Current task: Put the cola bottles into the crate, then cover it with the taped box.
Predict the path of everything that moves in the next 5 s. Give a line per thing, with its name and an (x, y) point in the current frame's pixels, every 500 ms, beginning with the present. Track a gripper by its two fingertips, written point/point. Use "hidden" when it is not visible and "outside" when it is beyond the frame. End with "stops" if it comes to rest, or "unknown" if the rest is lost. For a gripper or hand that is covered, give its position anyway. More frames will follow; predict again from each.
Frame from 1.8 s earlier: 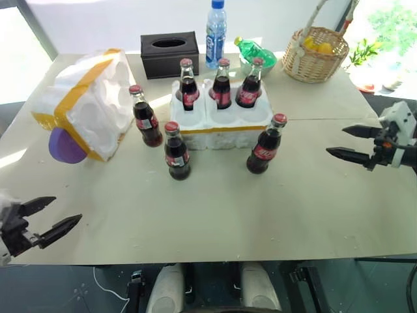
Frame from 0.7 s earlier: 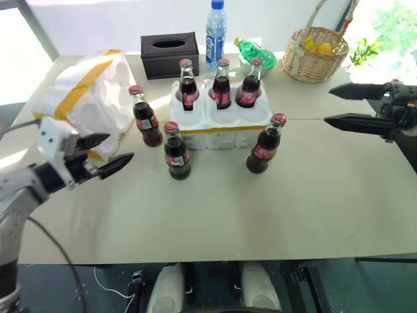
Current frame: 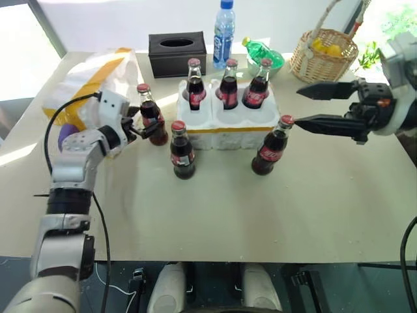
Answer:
glass cola bottle: (153, 117) (145, 123) (164, 61) (210, 77) (235, 104) (227, 106) (233, 106) stops
glass cola bottle: (182, 152) (179, 153) (187, 151) (185, 151) (184, 151) (180, 153) (184, 151) (184, 151) (179, 111) (190, 108) (196, 107)
white foam box with yellow tape: (96, 104) (91, 104) (106, 102) (102, 103) (100, 103) (96, 105) (100, 104) stops
left gripper: (143, 108)/(163, 123) (145, 113)/(162, 128) (167, 59)/(187, 74) (216, 76)/(228, 90) (233, 89)/(246, 111) (166, 74)/(174, 103) (173, 138)/(175, 166) (185, 143)/(193, 170) (184, 112)/(194, 128) (194, 107)/(202, 129) (194, 106)/(202, 130)
right gripper: (296, 91)/(293, 122) (293, 87)/(288, 115) (306, 82)/(296, 110) (333, 94)/(315, 118) (345, 94)/(323, 116) (319, 104)/(306, 130) (306, 104)/(298, 131) (313, 103)/(302, 129) (313, 100)/(302, 126) (315, 104)/(301, 128) (314, 116)/(297, 136)

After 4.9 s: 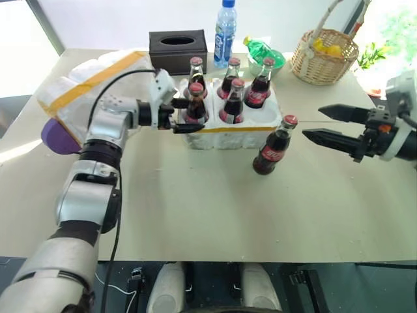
glass cola bottle: (274, 147) (274, 147) (273, 146) (276, 135) (265, 115) (258, 103) (259, 104) (260, 104) (262, 104) (265, 104) (266, 104)
white foam box with yellow tape: (100, 104) (100, 104) (100, 104) (98, 104) (96, 105) (94, 105) (93, 106) (93, 106) (100, 84) (155, 41) (224, 43)
left gripper: (197, 103)/(205, 127) (184, 117)/(190, 145) (178, 119)/(185, 150) (176, 116)/(184, 146) (172, 112)/(182, 142) (119, 108)/(137, 135) (35, 111)/(62, 133) (34, 124)/(54, 143) (56, 113)/(69, 131) (98, 63)/(106, 78) (152, 41)/(155, 58)
right gripper: (317, 110)/(302, 132) (299, 139)/(280, 154) (283, 147)/(264, 157) (277, 135)/(259, 145) (265, 113)/(248, 123) (277, 91)/(259, 104) (296, 81)/(280, 103) (289, 88)/(277, 113) (304, 92)/(289, 116) (321, 97)/(304, 118) (331, 99)/(311, 117)

